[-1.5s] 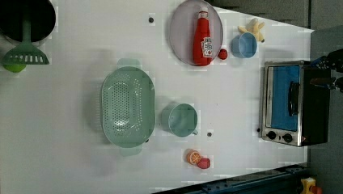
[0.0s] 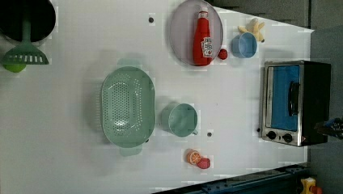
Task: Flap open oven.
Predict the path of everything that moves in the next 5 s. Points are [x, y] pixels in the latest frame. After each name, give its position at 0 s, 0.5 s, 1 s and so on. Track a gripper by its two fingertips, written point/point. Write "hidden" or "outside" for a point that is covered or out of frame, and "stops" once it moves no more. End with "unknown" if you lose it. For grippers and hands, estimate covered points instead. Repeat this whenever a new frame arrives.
blue toaster oven door: [285, 98] [285, 98] [285, 98] [285, 98] [285, 98] [285, 98] [285, 98] [282, 98] [272, 98] [262, 97] [259, 97]
robot gripper: [315, 125]/[317, 130] [314, 117]/[316, 120] [313, 108]/[316, 111] [306, 104]/[309, 106] [297, 102]/[301, 103] [293, 100]/[297, 102] [291, 100]/[295, 101] [282, 99]/[285, 100] [259, 98]/[262, 100] [241, 99]/[245, 101] [234, 99]/[238, 100]

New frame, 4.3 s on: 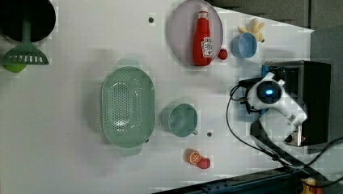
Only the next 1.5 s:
blue toaster oven door: [264, 98] [260, 97] [257, 97] [256, 97]
robot gripper: [244, 99]/[248, 101] [237, 99]/[241, 100] [233, 98]/[237, 100] [237, 95]/[242, 98]

